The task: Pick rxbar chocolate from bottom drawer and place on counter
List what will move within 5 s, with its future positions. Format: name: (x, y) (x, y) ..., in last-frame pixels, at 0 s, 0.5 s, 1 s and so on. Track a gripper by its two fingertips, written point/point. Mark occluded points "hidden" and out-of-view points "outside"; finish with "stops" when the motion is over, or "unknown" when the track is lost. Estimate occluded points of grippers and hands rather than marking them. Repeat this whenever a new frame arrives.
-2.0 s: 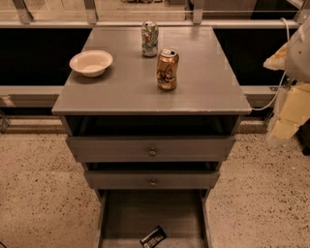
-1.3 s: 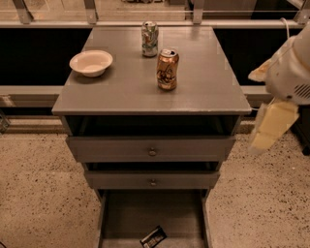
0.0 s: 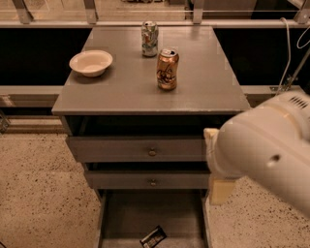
robot gripper: (205, 130)/(215, 203) (199, 142)/(213, 212) (176, 160)/(201, 226) (168, 171)/(196, 233) (159, 183)/(192, 240) (149, 192)/(181, 241) (139, 203)/(170, 245) (140, 210)/(172, 246) (144, 211)/(172, 246) (153, 210)/(173, 246) (157, 212)/(176, 246)

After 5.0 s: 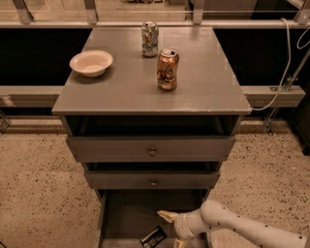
robot gripper: (157, 212)/(176, 246) (168, 209)/(177, 246) (178, 206)/(178, 246) (175, 202)/(175, 243) (171, 199)/(171, 237) (166, 200)/(170, 238) (162, 201)/(168, 239) (156, 205)/(168, 243) (154, 206)/(167, 244) (152, 208)/(167, 245) (148, 211)/(167, 246)

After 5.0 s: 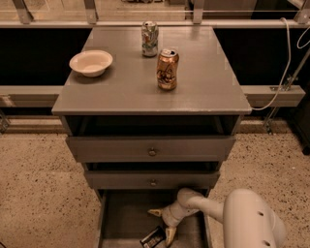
robot gripper: (148, 211)/(167, 246) (145, 214)/(167, 246) (143, 217)/(166, 246) (143, 218)/(165, 246) (143, 218)/(166, 246) (146, 224)/(166, 246) (148, 230)/(165, 246) (151, 234)/(164, 246) stops

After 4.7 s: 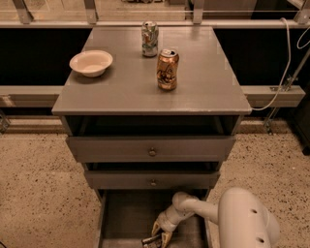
robot gripper: (153, 235)/(163, 246) (153, 235)/(163, 246) (151, 234)/(163, 246) (150, 231)/(163, 246) (148, 229)/(162, 246) (144, 221)/(166, 246) (145, 223)/(166, 246) (148, 230)/(165, 246) (151, 234)/(163, 246) stops

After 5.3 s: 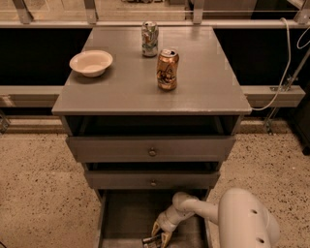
robot gripper: (153, 236)/(162, 246) (153, 236)/(162, 246) (153, 236)/(162, 246) (153, 236)/(162, 246) (153, 236)/(162, 246) (153, 236)/(162, 246) (153, 236)/(162, 246) (152, 236)/(162, 246) (152, 236)/(161, 246) (148, 230)/(163, 246) (145, 223)/(165, 246)

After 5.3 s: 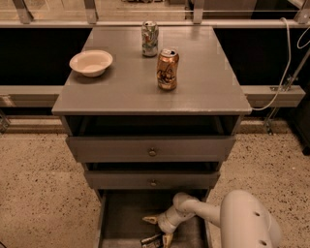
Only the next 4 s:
black rxbar chocolate bar: (153, 242) (152, 243) (152, 244) (149, 243) (148, 243) (150, 237) (153, 236) (157, 242) (162, 246)
robot gripper: (142, 219)/(166, 246) (143, 220)/(166, 246) (144, 226)/(161, 246) (146, 234)/(156, 246) (146, 236)/(154, 246) (151, 234)/(154, 241) (154, 233)/(155, 239) (155, 242)/(158, 246) (158, 246)/(160, 246)

